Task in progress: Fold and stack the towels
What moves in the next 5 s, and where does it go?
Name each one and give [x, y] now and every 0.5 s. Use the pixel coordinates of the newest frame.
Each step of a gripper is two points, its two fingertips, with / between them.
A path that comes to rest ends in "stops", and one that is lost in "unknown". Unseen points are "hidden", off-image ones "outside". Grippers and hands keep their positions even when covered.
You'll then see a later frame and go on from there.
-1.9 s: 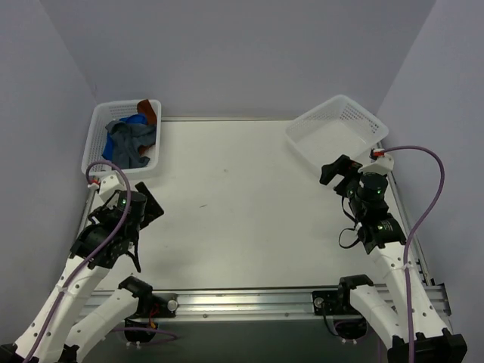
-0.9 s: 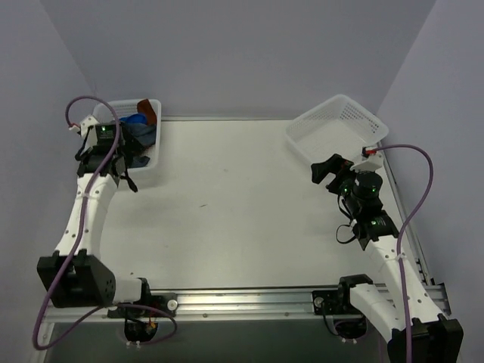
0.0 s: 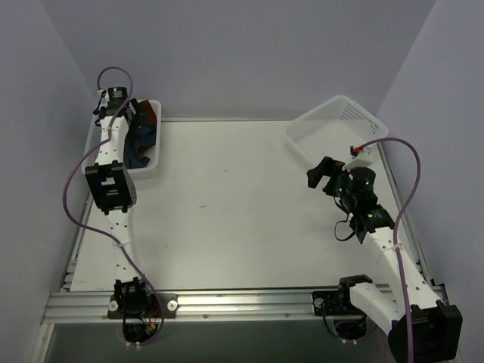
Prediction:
dark grey towel: [129, 141] [129, 141] [130, 141] [134, 125] [183, 143] [236, 216] [236, 216] [236, 216] [236, 216] [229, 214] [223, 214]
left gripper: [144, 123]/[117, 132] [138, 128]/[119, 133] [130, 129]/[122, 132] [128, 110]/[124, 112] [166, 122]/[162, 131] [190, 167]/[162, 186] [203, 200]/[179, 210] [216, 201]/[198, 210] [213, 208]/[207, 211] [191, 204]/[188, 206] [181, 194]/[178, 197]
right gripper: [311, 186]/[337, 198] [311, 186]/[337, 198] [311, 186]/[337, 198] [311, 186]/[337, 199] [312, 188]/[338, 200] [305, 194]/[331, 205] [281, 210]/[307, 216] [266, 215]/[289, 217] [264, 216]/[273, 217] [263, 215]/[267, 216] [267, 204]/[270, 205]

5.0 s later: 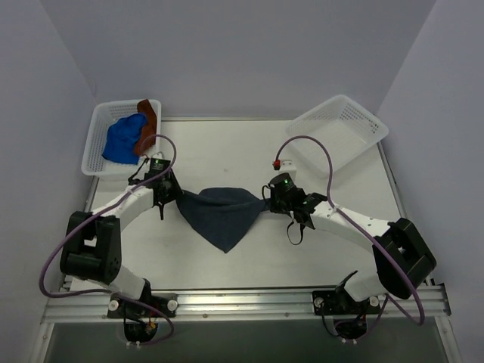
dark grey towel: [222, 214] [228, 212] [226, 211] [226, 211] [226, 211] [231, 210] [239, 232] [239, 238] [238, 222] [236, 211] [235, 210]
left gripper: [180, 194]/[178, 196] [201, 166]/[178, 185] [243, 239]/[211, 229] [250, 243]/[223, 235] [238, 247]/[232, 245] [227, 235]/[223, 234] [207, 216]/[204, 218] [204, 208]/[202, 211] [206, 183]/[204, 185] [205, 179]/[203, 180] [202, 185]/[200, 186]
right gripper: [268, 203]/[271, 204] [272, 206]/[275, 207] [272, 209]/[275, 211] [274, 212]/[277, 214] [274, 213]/[277, 214] [276, 213]/[279, 214] [279, 213]/[281, 215] [280, 205]/[283, 208] [278, 184]/[281, 186] [277, 183]/[280, 185] [274, 196]/[277, 198]

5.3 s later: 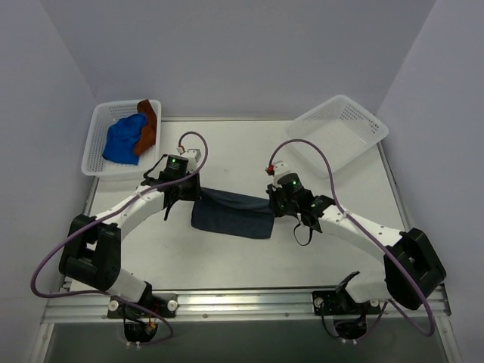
dark grey towel: [234, 213] [234, 215] [235, 216] [235, 217] [235, 217] [234, 219] [230, 228] [231, 235] stops
left gripper: [200, 191]/[197, 193] [197, 203]/[195, 205] [195, 210]/[190, 212] [195, 206]/[177, 211] [187, 185]/[164, 199] [176, 179]/[151, 194] [173, 180]/[149, 196] [179, 182]/[155, 197] [200, 187]/[177, 199] [205, 202]/[193, 207] [197, 214]/[194, 216]
right gripper: [271, 208]/[275, 209] [274, 217]/[277, 218] [273, 226]/[279, 228] [269, 240]/[286, 241] [252, 242]/[279, 242] [227, 235]/[253, 231] [220, 262]/[245, 250] [217, 275]/[243, 258] [233, 251]/[265, 221] [260, 242]/[292, 233] [263, 247]/[285, 244]

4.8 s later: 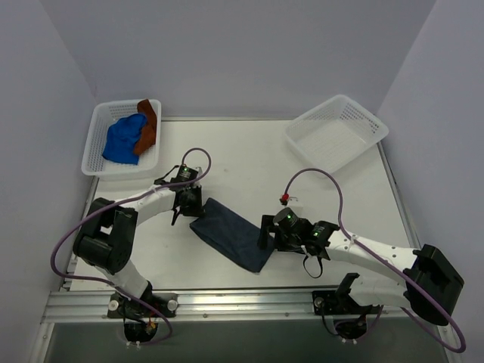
dark grey towel: [232, 235] [226, 240] [224, 240] [229, 242] [238, 246] [241, 248] [242, 249] [242, 248] [242, 247] [243, 243] [243, 231]
left gripper: [201, 209]/[197, 211] [190, 224]/[187, 225] [193, 226]/[190, 227] [214, 225]/[211, 226] [240, 231]/[237, 231] [256, 234]/[253, 234] [264, 237]/[261, 237] [271, 239]/[265, 237] [239, 202]/[218, 208] [179, 178]/[153, 193] [174, 183]/[148, 197]
right gripper: [262, 246]/[288, 242] [263, 248]/[278, 248] [262, 245]/[268, 246] [263, 245]/[266, 245] [266, 246]/[269, 246] [266, 246]/[270, 247] [268, 247]/[272, 247] [273, 247]/[279, 248] [267, 257]/[289, 256] [227, 297]/[253, 282] [233, 265]/[256, 254]

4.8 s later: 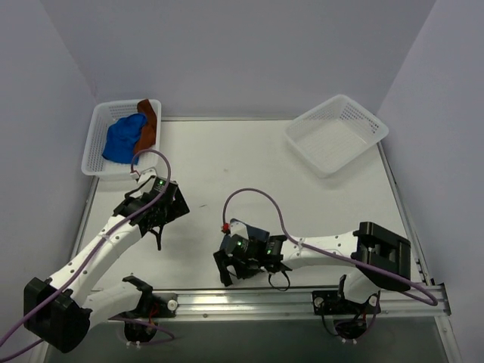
dark grey towel: [244, 243] [243, 207] [241, 199] [239, 192] [237, 187] [240, 187] [249, 187] [274, 171] [299, 157] [311, 150] [314, 148]
left gripper: [175, 183]/[149, 197] [172, 182]/[147, 197] [173, 182]/[147, 197] [174, 182]/[148, 197] [175, 183]/[149, 197] [174, 182]/[149, 197] [172, 182]/[147, 197] [170, 182]/[144, 197] [164, 180]/[138, 195] [166, 174]/[139, 189] [172, 167]/[145, 182]
right gripper: [226, 284]/[252, 271] [246, 228]/[266, 220] [245, 215]/[263, 211] [244, 202]/[260, 202] [245, 192]/[256, 196] [250, 191]/[254, 193] [249, 182]/[253, 182] [269, 164]/[272, 162] [295, 144]/[298, 143] [308, 140]/[311, 139] [312, 141]/[315, 141]

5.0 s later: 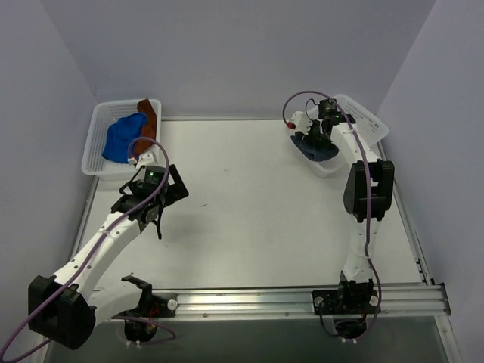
left gripper: [172, 166]/[146, 181] [178, 166]/[151, 181] [180, 161]/[153, 177] [168, 131]/[141, 150] [144, 132]/[117, 142] [134, 120]/[110, 131] [128, 125]/[120, 129] [125, 121]/[117, 126] [124, 98]/[99, 109] [139, 116]/[114, 126] [137, 117]/[120, 125]
right gripper: [312, 141]/[315, 141] [314, 146]/[320, 145] [305, 140]/[323, 144] [317, 105]/[355, 91] [315, 120]/[360, 109] [311, 143]/[356, 128] [312, 147]/[357, 133] [312, 156]/[357, 140] [313, 162]/[359, 146] [307, 165]/[350, 147] [303, 164]/[345, 147]

